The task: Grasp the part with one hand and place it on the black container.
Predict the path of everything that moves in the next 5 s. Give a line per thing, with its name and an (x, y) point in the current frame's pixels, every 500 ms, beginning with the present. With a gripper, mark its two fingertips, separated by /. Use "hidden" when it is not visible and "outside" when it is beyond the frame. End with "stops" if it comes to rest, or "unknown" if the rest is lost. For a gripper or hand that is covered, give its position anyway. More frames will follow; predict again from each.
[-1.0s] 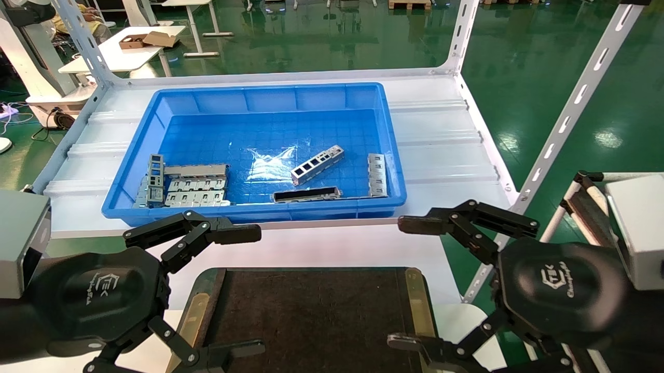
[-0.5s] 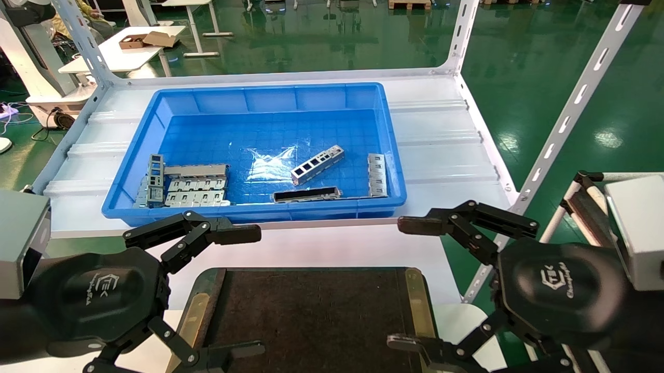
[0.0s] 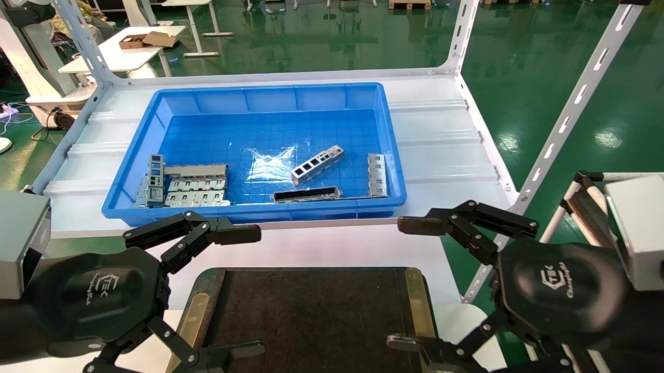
perforated metal bracket: (317, 165) (317, 165) (317, 165) (317, 165) (317, 165) (317, 165) (317, 165) (320, 155) (323, 144) (326, 132) (342, 140)
robot's left gripper: (257, 324)/(254, 239) (270, 298)/(263, 220) (308, 211)/(291, 159) (327, 166)/(306, 130) (323, 159)/(299, 130) (330, 167)/(305, 140) (330, 176)/(308, 152) (330, 177)/(315, 162) (329, 168)/(323, 163) (327, 141)/(325, 140) (339, 109)/(338, 108)
robot's right gripper: (427, 327)/(429, 240) (427, 327)/(429, 240) (427, 327)/(429, 240) (427, 327)/(429, 240) (427, 327)/(429, 240) (427, 327)/(429, 240) (424, 322)/(426, 243) (415, 305)/(417, 254) (410, 286)/(411, 269) (410, 280)/(410, 275) (410, 280)/(410, 275)

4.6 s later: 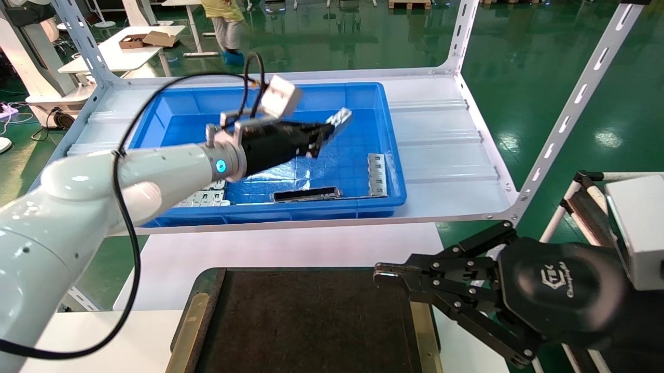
perforated metal bracket: (327, 130) (346, 143) (355, 207) (345, 292) (335, 318) (327, 317) (323, 311) (321, 309) (320, 310) (321, 312) (324, 314)
robot's left gripper: (327, 131)/(325, 129) (343, 112)/(341, 111) (343, 196)/(342, 195) (334, 287)/(333, 285) (329, 318)/(328, 317) (325, 314)/(323, 314) (320, 304)/(318, 304) (317, 303)/(315, 304) (315, 307)/(314, 307) (321, 300)/(316, 301) (332, 293)/(317, 293)
robot's right gripper: (410, 280)/(410, 275) (410, 280)/(410, 275) (410, 280)/(410, 275) (410, 280)/(410, 275) (410, 280)/(410, 275) (410, 280)/(410, 275) (410, 280)/(410, 275) (410, 280)/(410, 275) (410, 280)/(410, 275) (410, 284)/(411, 272) (413, 300)/(415, 258)

